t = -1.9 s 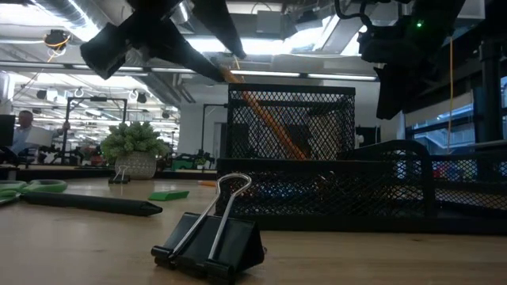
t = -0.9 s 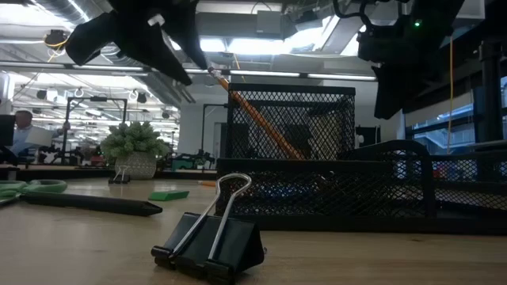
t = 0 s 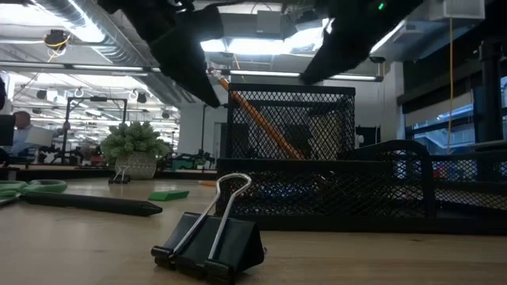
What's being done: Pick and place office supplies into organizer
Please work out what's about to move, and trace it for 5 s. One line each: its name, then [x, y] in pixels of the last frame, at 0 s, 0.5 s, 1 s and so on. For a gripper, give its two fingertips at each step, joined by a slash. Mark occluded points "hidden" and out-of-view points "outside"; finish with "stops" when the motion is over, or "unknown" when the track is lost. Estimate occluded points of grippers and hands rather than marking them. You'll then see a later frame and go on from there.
orange pencil: [255, 186] [255, 186] [255, 186] [255, 186] [255, 186] [255, 186] [254, 186] [243, 185] [227, 183] stops
robot's left gripper: [218, 106]/[218, 106] [211, 108]/[212, 108] [205, 112]/[206, 112] [205, 112]/[206, 112] [204, 113]/[204, 114] [201, 115]/[200, 116] [197, 118]/[196, 120] [198, 119]/[196, 121] [198, 119]/[196, 122] [196, 144]/[189, 152] [185, 171]/[177, 179]
robot's right gripper: [298, 92]/[301, 93] [275, 143]/[278, 140] [251, 149]/[258, 151] [248, 155]/[255, 159] [251, 186]/[257, 186] [251, 182]/[257, 182] [251, 193]/[257, 193] [254, 204]/[258, 204] [258, 207]/[258, 207] stops

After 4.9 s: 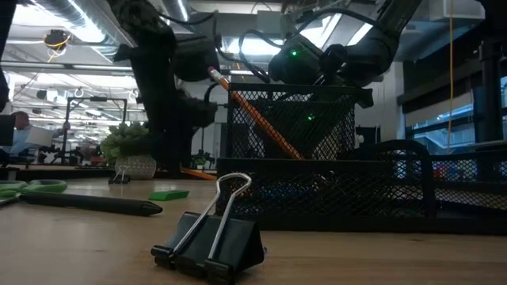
orange pencil: [227, 180] [226, 181] [226, 180] [231, 160] [242, 100] [254, 49] [265, 30] [271, 53] [276, 76] [281, 96] [282, 100]
robot's left gripper: [187, 168]/[179, 177] [182, 174]/[178, 177] [173, 178]/[172, 179] [175, 162]/[174, 163] [202, 94]/[201, 95] [225, 29]/[224, 30] [229, 6]/[228, 9] [232, 14]/[231, 17] [239, 36]/[238, 38] [244, 50]/[242, 52] [246, 54]/[244, 56]
robot's right gripper: [259, 208]/[259, 208] [259, 208]/[259, 208] [252, 204]/[254, 203] [287, 179]/[293, 176] [347, 188]/[351, 178] [335, 188]/[341, 180] [323, 184]/[334, 179] stops

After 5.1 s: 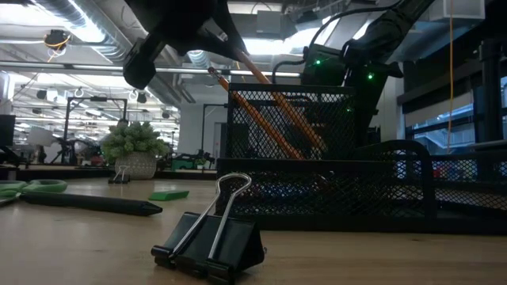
orange pencil: [282, 101] [284, 107] [284, 105] [263, 101] [247, 99] stops
robot's left gripper: [246, 54]/[244, 56] [248, 67]/[246, 69] [262, 54]/[256, 62] [267, 48]/[254, 67] [265, 43]/[252, 63] outside/[246, 17] [202, 39]/[197, 42] [160, 99]/[153, 97] [158, 144]/[160, 143] [140, 157]/[142, 156] [114, 150]/[103, 150]

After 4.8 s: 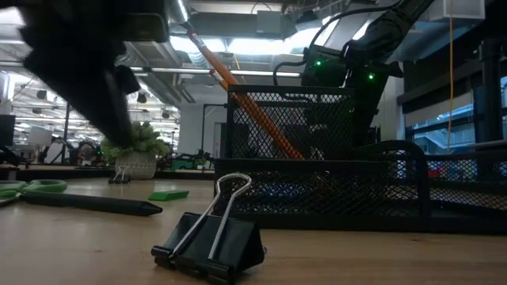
black pen: [93, 203] [93, 203] [96, 203] [105, 201] [115, 200] [115, 200] [115, 200] [116, 200] [119, 196] [125, 172] [150, 119]
robot's left gripper: [129, 147]/[123, 144] [95, 154]/[77, 155] [55, 192]/[33, 196] [75, 188]/[58, 193] [95, 180]/[80, 186] [90, 188]/[63, 199] [74, 207]/[48, 215] [76, 209]/[64, 213] [77, 199]/[69, 202] [81, 183]/[76, 184] [120, 114]/[117, 116]

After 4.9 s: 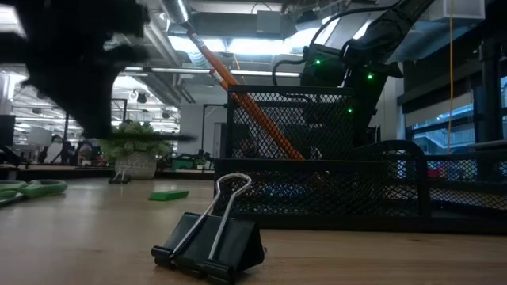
black pen: [140, 136] [189, 51] [230, 19] [258, 28] [267, 53] [285, 55] [283, 63] [288, 85] [293, 106] [297, 124] [298, 136]
robot's left gripper: [109, 133]/[106, 134] [163, 55]/[160, 57] [210, 15]/[208, 17] [235, 16]/[232, 20] [248, 21]/[245, 24] [267, 24]/[263, 28] [270, 37]/[266, 41] [273, 65]/[269, 68] [273, 72]/[269, 75] [277, 71]/[266, 79] [282, 47]/[269, 59]

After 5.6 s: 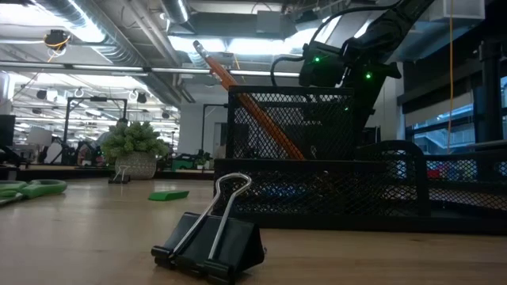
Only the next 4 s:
robot's left gripper: outside [5, 34]/outside outside outside outside outside outside outside [79, 44]/[70, 46]

